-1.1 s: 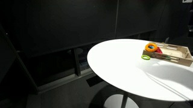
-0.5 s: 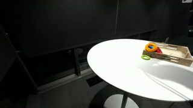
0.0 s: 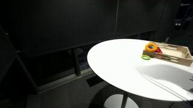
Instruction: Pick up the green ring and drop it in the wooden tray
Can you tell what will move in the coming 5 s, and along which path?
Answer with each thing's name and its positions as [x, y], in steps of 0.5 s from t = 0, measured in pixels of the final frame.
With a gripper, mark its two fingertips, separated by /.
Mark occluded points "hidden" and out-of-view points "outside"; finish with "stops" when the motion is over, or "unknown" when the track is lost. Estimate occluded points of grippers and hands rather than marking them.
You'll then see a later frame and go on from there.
gripper: [184, 31]/[177, 31] [168, 27]/[159, 28] [161, 33]/[152, 34] [159, 39]/[150, 40] [159, 39]/[150, 41] [153, 45]/[144, 47] [148, 50]/[140, 52] [149, 55]/[141, 56] [149, 57]/[141, 59] stops

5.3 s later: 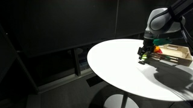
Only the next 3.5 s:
green ring: [146, 57] [145, 57] [145, 57] [145, 57] [146, 51] hidden hidden hidden
gripper: [147, 58]/[140, 59] [147, 57]/[139, 58] [145, 57]/[139, 59] [142, 58]/[141, 59] [142, 53]/[140, 53] [145, 44]/[144, 44] [154, 40]/[152, 40] [162, 39]/[154, 39]

